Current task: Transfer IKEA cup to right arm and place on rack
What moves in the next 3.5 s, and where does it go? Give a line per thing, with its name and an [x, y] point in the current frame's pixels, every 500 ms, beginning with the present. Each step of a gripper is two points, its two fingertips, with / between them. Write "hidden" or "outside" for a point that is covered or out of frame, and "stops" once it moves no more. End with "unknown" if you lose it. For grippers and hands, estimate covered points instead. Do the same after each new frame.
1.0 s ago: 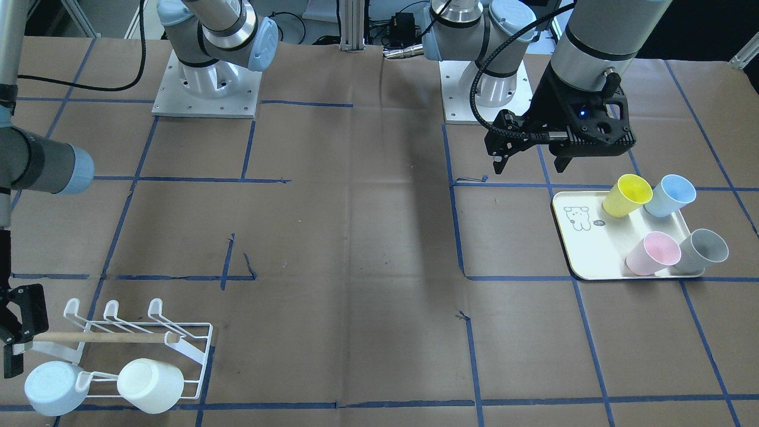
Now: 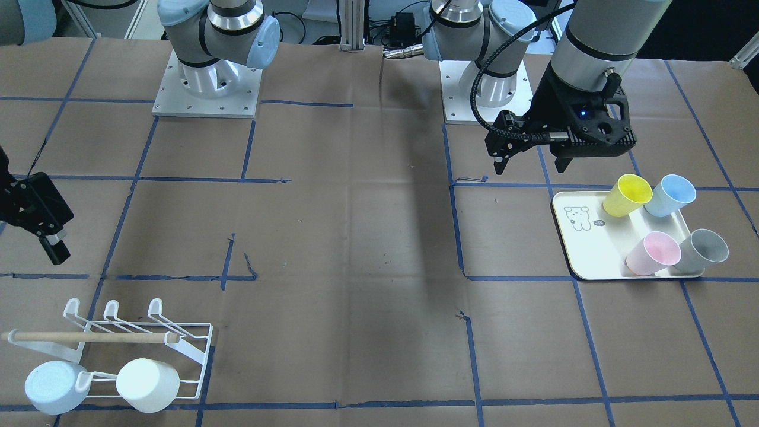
robot's right gripper: [61, 263]/outside [140, 195]/[76, 197] [185, 148]/[122, 147] [207, 143]/[146, 141] [218, 147]/[157, 146] stops

